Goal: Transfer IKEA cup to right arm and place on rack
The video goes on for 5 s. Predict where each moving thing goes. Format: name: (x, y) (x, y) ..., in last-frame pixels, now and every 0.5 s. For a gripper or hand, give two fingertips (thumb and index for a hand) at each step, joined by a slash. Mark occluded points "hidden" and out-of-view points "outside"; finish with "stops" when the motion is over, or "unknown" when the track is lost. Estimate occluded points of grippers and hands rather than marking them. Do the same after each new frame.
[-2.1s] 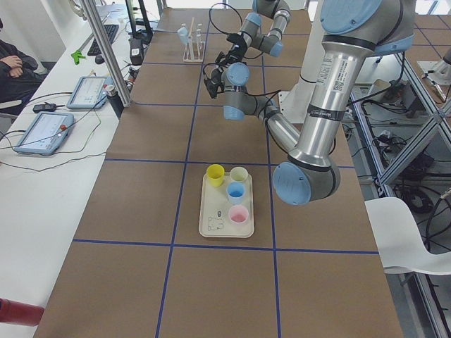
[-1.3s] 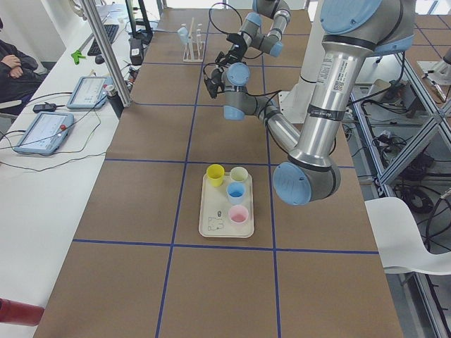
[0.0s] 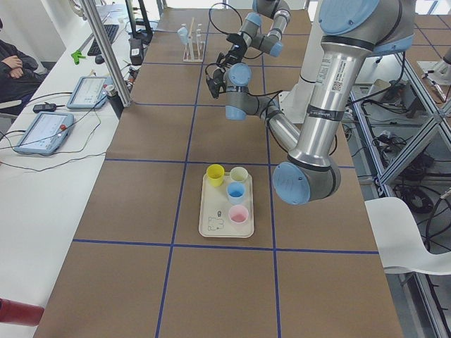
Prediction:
grey cup: (219, 73) (218, 74) (217, 74) (208, 73) (195, 58) (181, 36) (177, 20) (175, 12) (176, 16) (179, 17) (180, 19)
hand on the left: (18, 59)/(22, 64) (25, 65)/(29, 70) (32, 71)/(37, 77) stops
hand on the right: (13, 70)/(12, 77) (21, 76)/(19, 82) (29, 82)/(26, 88) stops
robot's left gripper: (224, 84)/(224, 84) (225, 86)/(224, 82) (225, 98)/(222, 80) (220, 122)/(221, 103) (219, 130)/(221, 111) stops
robot's right gripper: (230, 79)/(218, 74) (229, 79)/(218, 74) (229, 79)/(218, 74) (219, 78)/(209, 72) (200, 67)/(192, 59) (188, 38)/(179, 31) (184, 6)/(174, 2) (181, 7)/(172, 6) (182, 13)/(173, 12) (183, 11)/(174, 11) (187, 12)/(178, 12)

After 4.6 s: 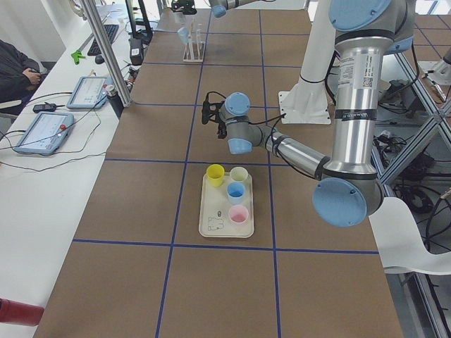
grey cup: (179, 18) (180, 20) (181, 22) (182, 25) (182, 26) stops
hand on the left: (35, 73)/(39, 79) (35, 73)/(39, 79) (35, 73)/(39, 79) (35, 73)/(39, 79) (35, 73)/(39, 79) (35, 73)/(39, 79) (35, 73)/(39, 79) (34, 72)/(39, 79) (32, 70)/(37, 76) (27, 66)/(32, 72) (21, 61)/(25, 66)
hand on the right: (31, 84)/(27, 89) (31, 84)/(27, 89) (31, 84)/(27, 89) (31, 84)/(27, 89) (31, 84)/(27, 89) (31, 84)/(27, 89) (31, 84)/(27, 89) (31, 84)/(27, 89) (28, 83)/(25, 88) (23, 79)/(22, 86) (15, 73)/(17, 82)
robot's left gripper: (219, 133)/(221, 114) (219, 132)/(220, 113) (219, 132)/(220, 113) (219, 132)/(220, 113) (219, 132)/(220, 113) (219, 132)/(220, 113) (219, 132)/(220, 113) (219, 131)/(220, 113) (215, 133)/(218, 114) (201, 151)/(208, 132) (189, 169)/(199, 152)
robot's right gripper: (184, 11)/(175, 11) (187, 12)/(178, 13) (188, 14)/(179, 15) (188, 15)/(179, 16) (188, 17)/(179, 18) (188, 17)/(179, 19) (188, 17)/(178, 19) (188, 17)/(177, 18) (188, 19)/(176, 17) (193, 29)/(180, 22) (203, 46)/(191, 37)

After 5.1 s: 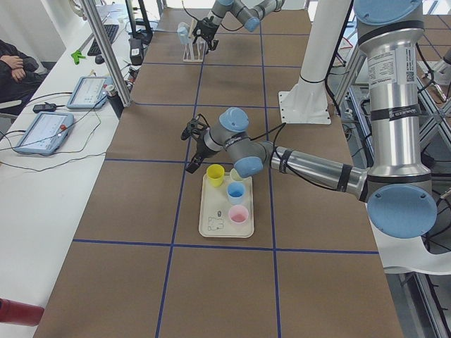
yellow cup: (216, 175) (216, 175) (216, 175) (216, 175) (216, 175) (214, 173) (213, 170) (211, 168) (213, 140) (215, 103) (218, 67)
robot's left gripper: (188, 170)/(198, 154) (202, 169)/(212, 153) (211, 178)/(219, 162) (212, 184)/(219, 169) (212, 185)/(218, 174) (213, 182)/(216, 176) (214, 178)/(214, 178) (210, 174)/(210, 174) (210, 150)/(211, 150) (213, 108)/(214, 108) (219, 81)/(219, 81)
robot's right gripper: (206, 51)/(195, 42) (212, 58)/(201, 49) (213, 58)/(201, 49) (213, 59)/(201, 49) (213, 59)/(202, 50) (213, 59)/(202, 50) (213, 59)/(202, 50) (213, 60)/(202, 51) (215, 64)/(203, 55) (221, 72)/(208, 64) (231, 78)/(217, 72)

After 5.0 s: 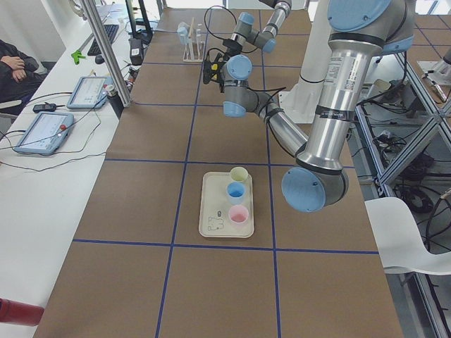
yellow cup: (218, 67) (222, 67) (226, 67) (230, 68) (232, 69) (234, 70) (234, 71) (234, 71) (235, 71) (233, 71) (221, 70)
robot's left gripper: (219, 81)/(219, 80) (228, 73)/(228, 72) (229, 76)/(229, 76) (231, 78)/(231, 78) (235, 79)/(235, 79) (236, 81)/(236, 80) (236, 83)/(236, 83) (236, 82)/(236, 82) (236, 82)/(236, 81) (236, 81)/(237, 81) (236, 85)/(237, 75)
robot's right gripper: (231, 78)/(217, 72) (237, 81)/(222, 76) (241, 81)/(226, 77) (244, 80)/(229, 77) stops

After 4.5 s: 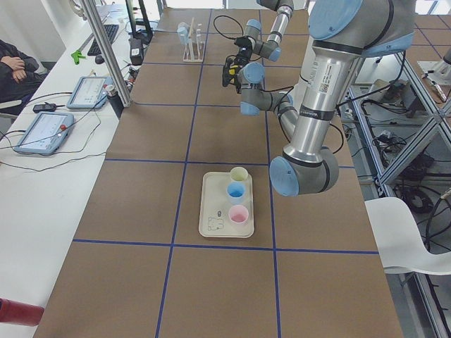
yellow cup: (235, 71) (222, 70) (210, 69) (197, 68) (186, 47) (175, 26) (170, 17) (174, 22) (177, 25) (179, 28) (181, 33)
hand on the left: (20, 59)/(24, 65) (20, 62)/(23, 69) (21, 65)/(21, 74) (21, 68)/(20, 78) (26, 69)/(24, 79) (30, 70)/(29, 80) (27, 77)/(27, 85) (13, 90)/(17, 97) (12, 94)/(16, 100) outside outside
hand on the right: (13, 72)/(17, 82) outside outside outside outside outside outside (35, 73)/(41, 80) (38, 72)/(43, 78) stops
robot's left gripper: (236, 81)/(237, 81) (236, 84)/(237, 76) (229, 97)/(232, 79) (218, 119)/(223, 102) stops
robot's right gripper: (243, 80)/(231, 77) (242, 80)/(231, 77) (234, 80)/(224, 76) (208, 74)/(200, 68) (187, 54)/(178, 46) (175, 24)/(165, 20) (174, 8)/(165, 7) (178, 15)/(169, 15) (180, 18)/(172, 18) (183, 21)/(174, 22) (185, 24)/(176, 24)

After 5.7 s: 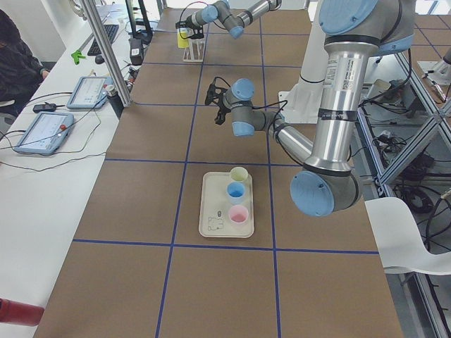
robot's left gripper: (217, 119)/(222, 102) (217, 119)/(222, 102) (217, 120)/(222, 103) (216, 136)/(223, 120) (220, 159)/(228, 142) (218, 197)/(229, 182) (216, 227)/(228, 210) (221, 233)/(232, 215) (225, 230)/(235, 211) (227, 230)/(237, 214) (230, 221)/(231, 220)
robot's right gripper: (187, 26)/(178, 27) (188, 26)/(177, 27) (187, 28)/(175, 26) (194, 41)/(182, 32) (206, 60)/(196, 48) (211, 66)/(201, 55) (212, 68)/(203, 57) stops

